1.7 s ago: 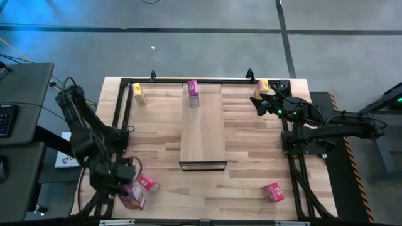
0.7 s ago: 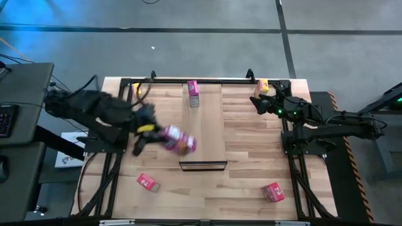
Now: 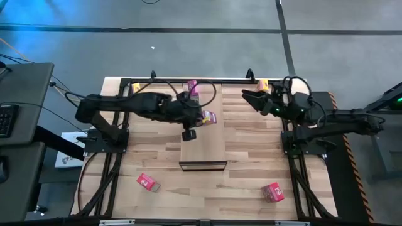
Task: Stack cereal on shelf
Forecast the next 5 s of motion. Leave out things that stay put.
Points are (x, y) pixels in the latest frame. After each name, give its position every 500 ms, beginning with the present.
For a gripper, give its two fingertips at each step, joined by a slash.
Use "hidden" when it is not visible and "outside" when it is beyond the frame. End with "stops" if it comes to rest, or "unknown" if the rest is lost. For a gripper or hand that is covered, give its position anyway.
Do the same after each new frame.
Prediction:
robot's left gripper: (199, 115)/(200, 119) (200, 115)/(201, 119) (201, 112)/(203, 121) (204, 104)/(207, 114) (184, 80)/(187, 85) (172, 90)/(173, 90) (172, 92)/(172, 92) (171, 92)/(171, 92) (168, 95)/(168, 95) stops
robot's right gripper: (242, 94)/(241, 91) (241, 90)/(240, 85) (240, 92)/(240, 85) (239, 93)/(240, 85) (223, 92)/(228, 86) (207, 95)/(208, 95) (198, 98)/(198, 98) (198, 96)/(198, 96) (210, 87)/(210, 87) (199, 87)/(199, 87) (198, 87)/(198, 87)

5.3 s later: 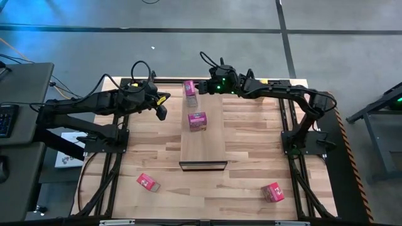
robot's right gripper: (195, 87)/(195, 87) (202, 86)/(202, 86) (198, 95)/(198, 95) (197, 96)/(197, 96) (195, 98)/(195, 98) (202, 93)/(202, 93) (198, 119)/(197, 108) (201, 120)/(199, 105) (202, 121)/(198, 105) (199, 124)/(196, 108) (199, 129)/(196, 114)

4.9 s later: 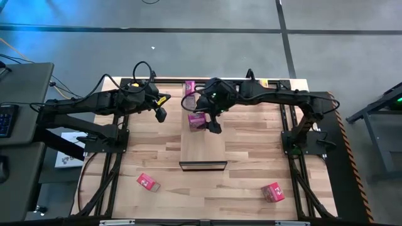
purple cereal box: (197, 122) (197, 122) (206, 122) (212, 110) (217, 97) (219, 89) (216, 90) (213, 90) stops
robot's right gripper: (198, 129)/(195, 114) (199, 129)/(197, 117) (208, 125)/(207, 121) (222, 96)/(224, 92) (228, 98)/(230, 95) (213, 86)/(216, 85) (208, 88)/(212, 87) (212, 88)/(216, 87) (208, 88)/(214, 87) (206, 90)/(215, 88) (218, 83)/(227, 78)

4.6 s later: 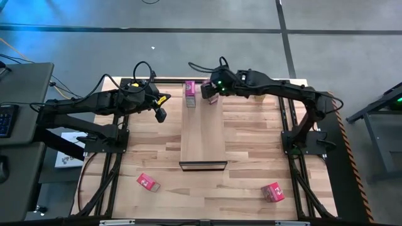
robot's left gripper: (171, 95)/(171, 95) (171, 95)/(171, 95) (171, 95)/(171, 95) (171, 95)/(171, 95) (170, 95)/(171, 95) (148, 78)/(155, 81) (134, 86)/(145, 85) (129, 84)/(140, 81) (132, 88)/(143, 85) (133, 93)/(142, 90) (137, 93)/(141, 91)
robot's right gripper: (206, 88)/(216, 86) (225, 85)/(233, 81) (222, 91)/(222, 91) (216, 95)/(216, 95) (217, 96)/(217, 96) (230, 90)/(230, 90) stops

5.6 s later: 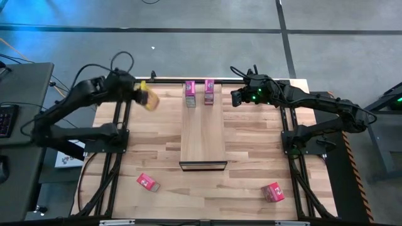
yellow cereal box: (148, 97) (177, 117) (182, 116) (187, 116) (188, 116) (189, 117) (190, 118) stops
robot's left gripper: (142, 94)/(147, 95) (170, 113)/(175, 115) (182, 116)/(187, 117) (182, 112)/(187, 114) (182, 113)/(191, 116) (179, 109)/(188, 113) (163, 100)/(168, 104) (177, 120)/(177, 120) (186, 121)/(186, 121) stops

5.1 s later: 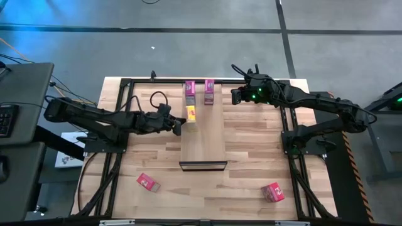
yellow cereal box: hidden hidden hidden (261, 90) (261, 90) (261, 90) (261, 90) (261, 90) (254, 95) (241, 104) (225, 119)
robot's left gripper: (186, 120)/(186, 120) (187, 115)/(187, 115) (185, 115)/(185, 115) (165, 100)/(165, 100) stops
robot's right gripper: (231, 91)/(231, 91) (231, 91)/(231, 91) (235, 86)/(235, 86) (248, 78)/(254, 77) (257, 78)/(272, 78) (254, 84)/(270, 84) (256, 87)/(267, 87) (259, 88)/(264, 88) (256, 89)/(260, 88) (243, 103)/(245, 99) (223, 123)/(223, 118)

